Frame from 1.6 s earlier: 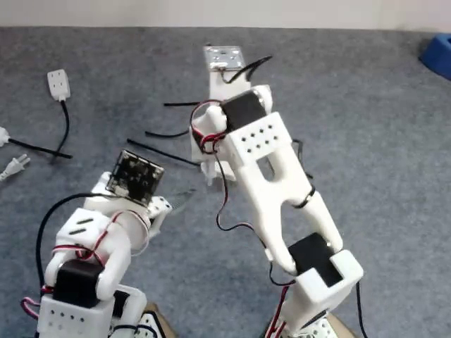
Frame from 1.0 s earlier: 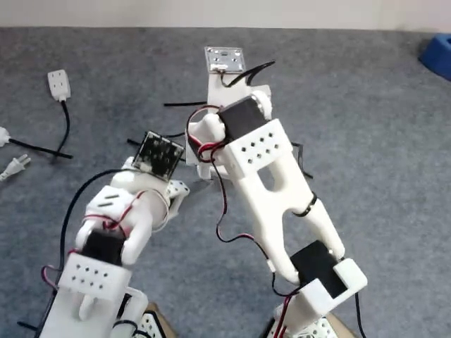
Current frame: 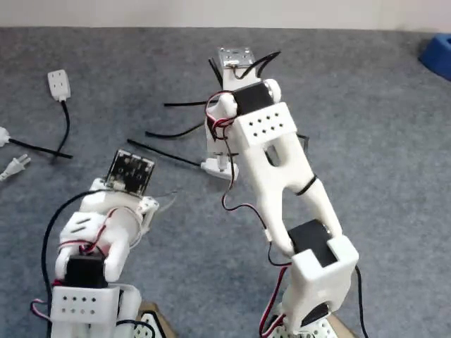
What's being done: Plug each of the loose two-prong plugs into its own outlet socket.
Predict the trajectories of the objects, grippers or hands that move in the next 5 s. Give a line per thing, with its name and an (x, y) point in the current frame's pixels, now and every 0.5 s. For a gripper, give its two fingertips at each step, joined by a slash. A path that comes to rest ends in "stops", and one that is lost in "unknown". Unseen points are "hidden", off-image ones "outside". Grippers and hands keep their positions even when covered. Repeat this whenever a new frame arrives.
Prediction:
white outlet socket with black cord: (218, 169) (218, 169) (218, 169) (218, 172) (216, 178) (214, 184) stops
white two-prong plug with black cord: (223, 160) (236, 153) (249, 146) (254, 142) (248, 141) (241, 141) (223, 172) (218, 177) (223, 181) (228, 177) (230, 175)
left gripper: (176, 190)/(175, 196) (176, 175)/(178, 181) (175, 160)/(181, 167) (168, 153)/(176, 160) (151, 158)/(158, 163) (134, 162)/(141, 165) (116, 163)/(124, 165) stops
right gripper: (216, 156)/(230, 156) (229, 150)/(243, 149) (242, 143)/(256, 143) (248, 138)/(262, 138) (241, 137)/(255, 137) (234, 138)/(248, 138) (216, 167)/(230, 168) (212, 172)/(226, 174) (218, 175)/(231, 180) (223, 171)/(236, 177) (225, 170)/(238, 176)

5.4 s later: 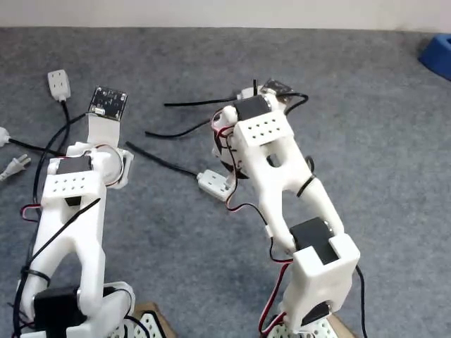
white two-prong plug with black cord: (231, 178) (228, 175) (229, 180) (224, 179) (224, 178) (229, 182) (234, 188) (232, 146) (237, 152) (245, 172) hidden
left gripper: (113, 163)/(121, 165) (109, 163)/(117, 165) (108, 163)/(116, 165) (108, 163)/(116, 165) (106, 164)/(113, 165) (105, 164)/(113, 165) (105, 164)/(113, 165) (128, 160)/(136, 163) (135, 173)/(142, 178) (137, 192)/(144, 197) (148, 191)/(154, 201)
right gripper: (226, 173)/(239, 178) (223, 170)/(235, 175) (224, 174)/(237, 180) (219, 173)/(232, 179) (219, 172)/(232, 178) (224, 176)/(236, 183) (229, 182)/(241, 189) (226, 143)/(240, 143) (232, 150)/(246, 149) (240, 172)/(254, 172) (246, 182)/(260, 182)

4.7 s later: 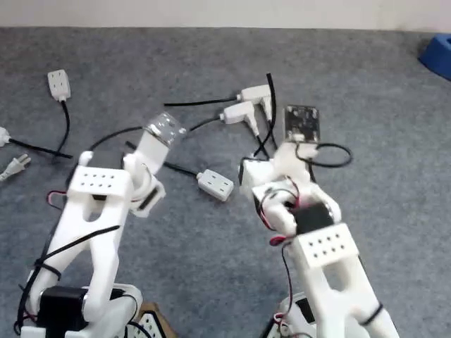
white outlet socket with black cord: (214, 184) (214, 184) (214, 184) (214, 184) (214, 184) (214, 175) (213, 162) (212, 158) (214, 180) (215, 203) (219, 217)
left gripper: (140, 197)/(147, 204) (156, 186)/(160, 198) (173, 174)/(174, 193) (203, 172)/(200, 199) (215, 173)/(211, 203) (213, 165)/(211, 193) (210, 152)/(210, 178) (208, 148)/(211, 173) (209, 171)/(214, 194) (211, 194)/(218, 215) (215, 207)/(223, 228)
right gripper: (245, 180)/(259, 180) (247, 184)/(261, 183) (250, 187)/(264, 186) (251, 188)/(265, 187) (252, 188)/(266, 187) (251, 189)/(265, 187) (251, 189)/(265, 187) (252, 189)/(266, 187) (256, 188)/(270, 188) (260, 188)/(274, 188) (266, 189)/(280, 189)

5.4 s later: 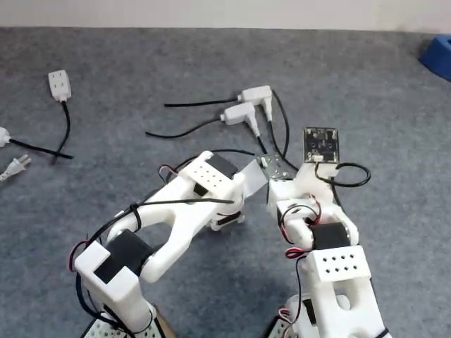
white outlet socket with black cord: (225, 220) (222, 223) (220, 227) (218, 230) stops
white two-prong plug with black cord: hidden hidden hidden (240, 203) (232, 204) (223, 192) hidden hidden hidden hidden hidden
left gripper: (220, 209)/(229, 229) (210, 214)/(221, 234) (201, 218)/(213, 238) (180, 215)/(195, 233) (155, 195)/(174, 205) (161, 174)/(180, 180) (184, 170)/(200, 179) (206, 169)/(217, 177) (154, 151)/(169, 154) (133, 161)/(147, 163) (133, 159)/(147, 161)
right gripper: (271, 190)/(285, 190) (264, 193)/(278, 193) (257, 196)/(271, 196) (241, 202)/(255, 200) (225, 206)/(240, 203) (218, 195)/(232, 189) (212, 206)/(225, 200) (207, 215)/(220, 208) (227, 209)/(240, 204) (230, 214)/(244, 210) (236, 215)/(250, 213)

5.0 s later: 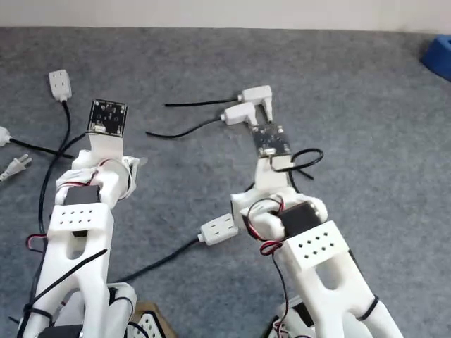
white outlet socket with black cord: (218, 230) (218, 230) (218, 230) (218, 230) (218, 231) (219, 232) (219, 232) hidden hidden hidden (271, 155)
white two-prong plug with black cord: hidden hidden hidden hidden (230, 222) (227, 221) (229, 222) hidden hidden hidden (284, 156)
left gripper: (133, 159)/(147, 161) (133, 159)/(147, 161) (133, 159)/(147, 161) (133, 159)/(147, 161) (133, 160)/(147, 161) (138, 165)/(153, 168) (165, 179)/(183, 186) (186, 174)/(202, 185) (207, 169)/(221, 184) (231, 144)/(242, 161) (222, 123)/(234, 143)
right gripper: (236, 215)/(250, 213) (230, 220)/(244, 217) (227, 222)/(241, 218) (226, 222)/(240, 219) (225, 224)/(240, 220) (237, 211)/(260, 210) (292, 176)/(317, 177) (305, 194)/(328, 197) (318, 212)/(339, 217) (321, 225)/(341, 230) (314, 228)/(333, 232)

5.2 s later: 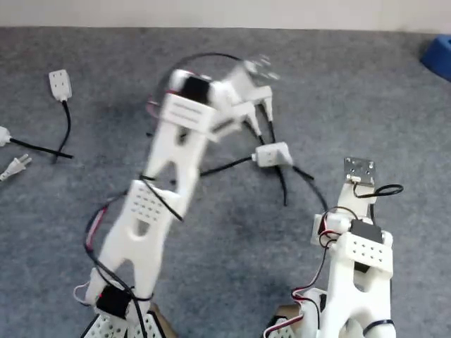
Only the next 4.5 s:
left gripper: (216, 116)/(228, 137) (54, 101)/(70, 104) outside outside (15, 106)/(2, 148) (13, 113)/(1, 151) outside (16, 120)/(2, 146) outside (54, 101)/(67, 113)
right gripper: (311, 230)/(330, 232) (288, 232)/(308, 231) (253, 232)/(271, 225) (249, 236)/(267, 229) stops

